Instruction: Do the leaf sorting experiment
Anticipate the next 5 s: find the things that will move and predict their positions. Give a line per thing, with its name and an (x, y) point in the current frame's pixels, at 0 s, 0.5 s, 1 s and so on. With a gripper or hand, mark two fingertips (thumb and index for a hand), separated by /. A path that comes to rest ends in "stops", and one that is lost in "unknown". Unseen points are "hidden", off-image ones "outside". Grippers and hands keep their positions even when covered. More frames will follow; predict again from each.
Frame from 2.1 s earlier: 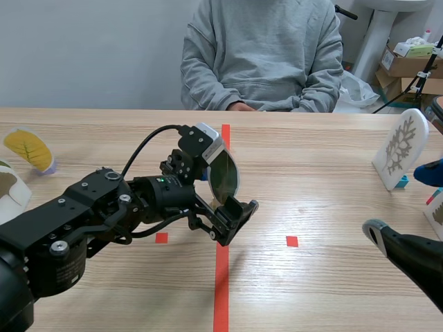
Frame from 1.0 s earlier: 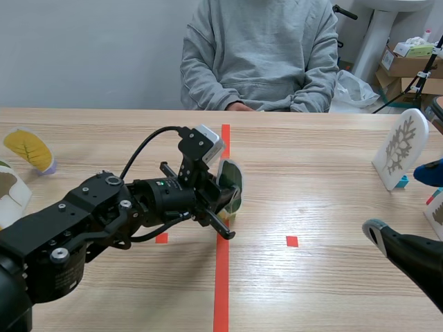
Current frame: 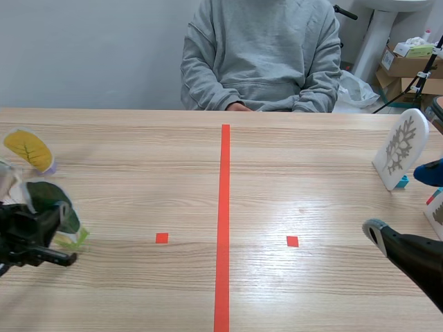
dark green leaf card: (55, 212) (20, 204) hidden hidden hidden hidden (1, 210) stops
person's hand: (251, 110)/(246, 113) (252, 110)/(246, 113) (253, 110)/(246, 113) (253, 110)/(246, 113) (253, 110)/(246, 113) (253, 110)/(246, 113) (251, 123)/(240, 125) (244, 154)/(225, 153) (238, 185)/(210, 181) (236, 208)/(195, 203) (254, 175)/(223, 172)
robot's left gripper: (60, 206)/(60, 206) (5, 201)/(5, 201) outside outside outside outside outside (8, 174)/(63, 215) (17, 172)/(73, 217) stops

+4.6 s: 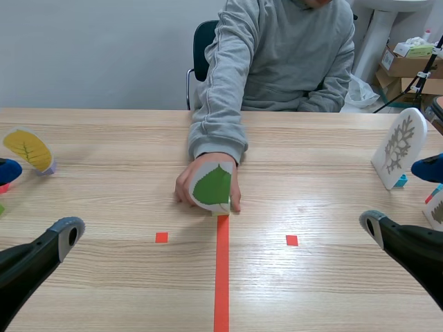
person's hand: (237, 210)/(192, 204) (257, 169)/(228, 168) (277, 129)/(263, 131) (291, 110)/(286, 114) (311, 109)/(306, 113) (297, 109)/(291, 112) (275, 109)/(269, 113) (254, 109)/(248, 113) (239, 109)/(234, 113) outside outside
robot's left gripper: (17, 173)/(72, 217) (17, 174)/(72, 219) (17, 174)/(72, 219) (17, 174)/(72, 219) (20, 173)/(75, 217) (79, 200)/(116, 227) (156, 182)/(188, 204) (187, 188)/(220, 209) (188, 190)/(219, 209) (205, 197)/(211, 200) (212, 198)/(212, 198)
robot's right gripper: (373, 209)/(423, 167) (373, 209)/(423, 167) (373, 209)/(423, 167) (373, 209)/(423, 167) (373, 209)/(423, 167) (373, 209)/(423, 167) (373, 209)/(423, 167) (372, 205)/(422, 165) (371, 180)/(419, 152) (370, 178)/(416, 155) (370, 181)/(415, 157)

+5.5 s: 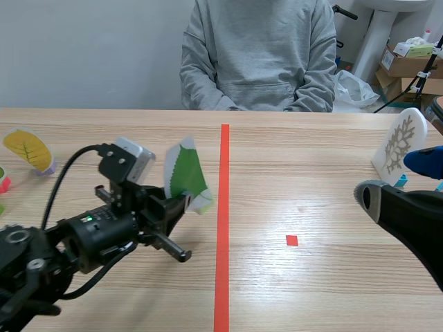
bright green serrated leaf card: (187, 178) (98, 174) (10, 169) (6, 180) (3, 191) (3, 197) stops
white card with brown leaf sprig: hidden hidden hidden hidden hidden hidden hidden hidden (221, 165) (222, 181) (223, 191)
person's hand: outside outside outside outside outside outside outside outside (230, 154)/(209, 165) (236, 174)/(207, 180) (230, 140)/(204, 140)
robot's left gripper: (188, 196)/(188, 196) (83, 186)/(83, 186) (10, 184)/(10, 184) outside outside outside outside/(4, 218) (7, 234)/(49, 256) (50, 186)/(95, 219) (36, 182)/(93, 218) (36, 182)/(93, 219)

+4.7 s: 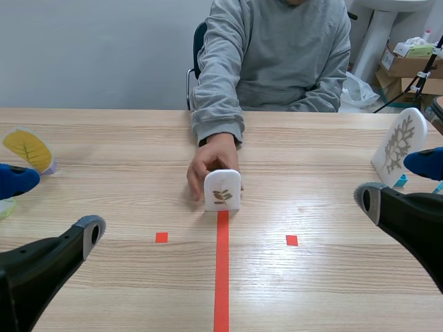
person's hand: (241, 188)/(206, 190) (223, 107)/(204, 107) outside outside outside outside outside outside outside outside outside
robot's left gripper: (36, 182)/(93, 218) (36, 182)/(93, 219) (36, 182)/(93, 218) (36, 182)/(93, 219) (36, 182)/(93, 219) (36, 181)/(93, 218) (34, 182)/(92, 215) (30, 182)/(90, 211) stops
robot's right gripper: (369, 186)/(414, 162) (369, 187)/(414, 162) (369, 194)/(415, 166) (369, 194)/(415, 166) (369, 205)/(415, 175) (358, 181)/(403, 145) (300, 172)/(329, 141) (216, 194)/(240, 162) (197, 205)/(218, 174) (204, 207)/(218, 188) (208, 198)/(212, 193)

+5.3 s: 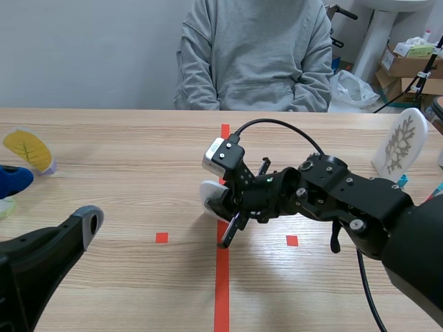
white card with brown leaf sprig: (217, 201) (237, 188) (314, 192) (388, 194) (432, 219) (429, 225) stops
white card with green lobed leaf: hidden hidden hidden hidden hidden hidden hidden hidden (226, 149) (220, 187) (223, 187)
person's hand: outside outside outside outside outside outside outside outside (241, 137)/(213, 140) (238, 181)/(205, 187) (239, 161)/(175, 174)
robot's right gripper: (211, 197)/(213, 194) (229, 185)/(231, 183) (305, 186)/(308, 184) (380, 188)/(383, 187) (429, 209)/(432, 209) (431, 207)/outside (417, 209)/outside (413, 246)/outside (410, 188)/outside (332, 160)/(383, 126) (318, 168)/(367, 134)

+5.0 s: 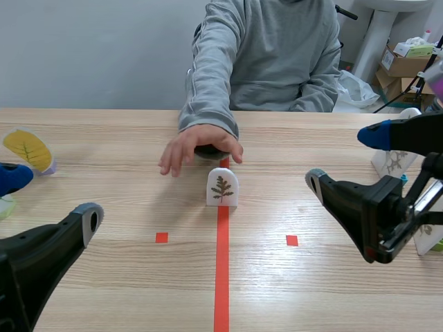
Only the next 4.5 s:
person's hand: (239, 161)/(175, 174) (152, 98)/(131, 89) outside outside outside outside (193, 109)/(187, 113) outside outside outside
robot's right gripper: (318, 168)/(367, 134) (318, 169)/(367, 134) (319, 169)/(367, 135) (319, 172)/(368, 137) (319, 172)/(368, 137) (337, 181)/(385, 147) (312, 170)/(341, 143) (225, 188)/(248, 160) (200, 198)/(224, 170) (212, 185)/(220, 176)

